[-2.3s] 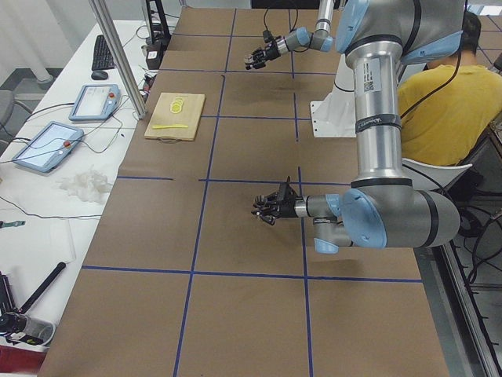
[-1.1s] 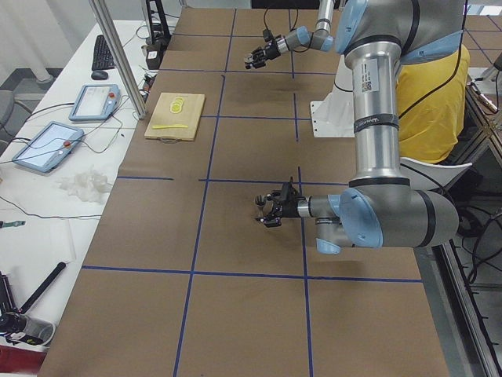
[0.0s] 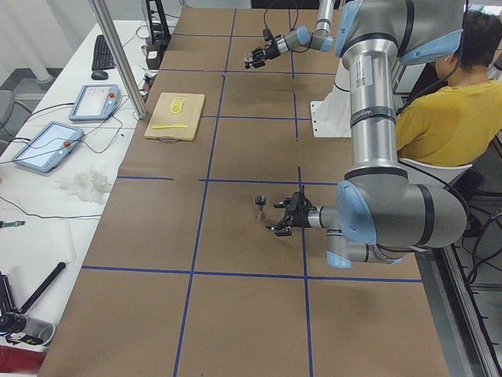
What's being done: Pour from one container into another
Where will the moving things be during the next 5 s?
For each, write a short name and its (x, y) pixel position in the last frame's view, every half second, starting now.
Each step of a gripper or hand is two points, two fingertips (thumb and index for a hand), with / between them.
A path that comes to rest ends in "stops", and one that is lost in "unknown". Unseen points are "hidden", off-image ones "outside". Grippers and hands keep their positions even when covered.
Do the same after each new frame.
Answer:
small clear glass: (248, 61) (248, 62) (248, 62) (248, 63) (249, 66) (251, 68) (254, 69) (257, 71) stops
robot's left gripper: (267, 226)/(274, 207) (268, 236)/(275, 216) (269, 265)/(274, 242) (263, 278)/(267, 253) (232, 283)/(240, 260) (220, 284)/(231, 260) (219, 280)/(229, 256) stops
robot's right gripper: (246, 68)/(245, 63) (245, 67)/(245, 62) (245, 68)/(245, 63) (245, 70)/(245, 65) (245, 75)/(245, 70) (247, 73)/(247, 68) (251, 73)/(250, 68) (254, 76)/(253, 71) stops

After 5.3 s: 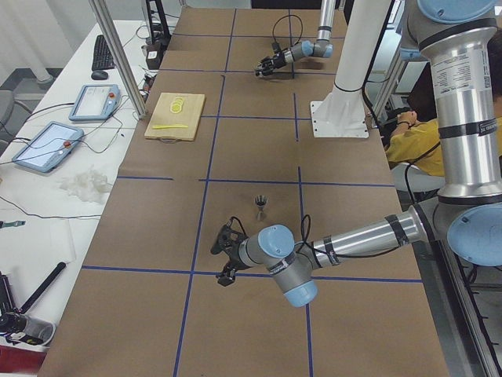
person's hand: (402, 115)/(414, 112) (418, 98)/(425, 92) (429, 86)/(433, 79) (428, 91)/(431, 86) (416, 104)/(415, 102) (405, 117)/(398, 118) (402, 119)/(395, 120) stops
robot's left gripper: (219, 277)/(229, 253) (219, 276)/(229, 253) (219, 276)/(229, 252) (219, 277)/(230, 253) (220, 277)/(231, 254) (222, 279)/(232, 255) (224, 282)/(235, 258) (228, 285)/(237, 260) (221, 292)/(231, 267) (217, 288)/(225, 261) (221, 263)/(228, 236)
robot's right gripper: (256, 75)/(255, 70) (257, 76)/(255, 69) (258, 76)/(256, 68) (261, 75)/(259, 67) (270, 70)/(266, 62) (275, 59)/(271, 52) (273, 49)/(269, 43) (255, 44)/(252, 38) (232, 37)/(229, 30) (242, 33)/(237, 28) (244, 22)/(239, 18)

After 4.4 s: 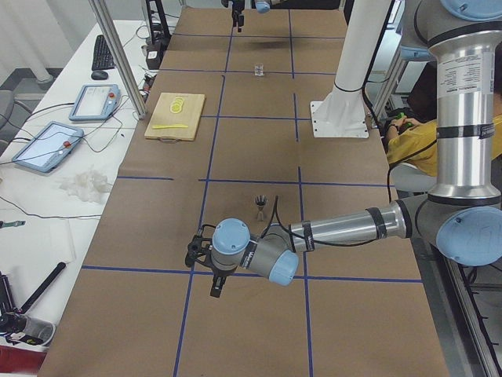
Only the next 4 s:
robot's left gripper: (217, 289)/(225, 263) (220, 266)/(227, 239) (224, 254)/(232, 228) (227, 259)/(236, 232) (233, 284)/(240, 254) (229, 286)/(238, 257) stops
robot's right gripper: (240, 33)/(236, 28) (243, 24)/(239, 20) (247, 11)/(242, 6) (252, 11)/(247, 5) (255, 12)/(250, 7) (256, 12)/(250, 8) (254, 12)/(248, 7) stops

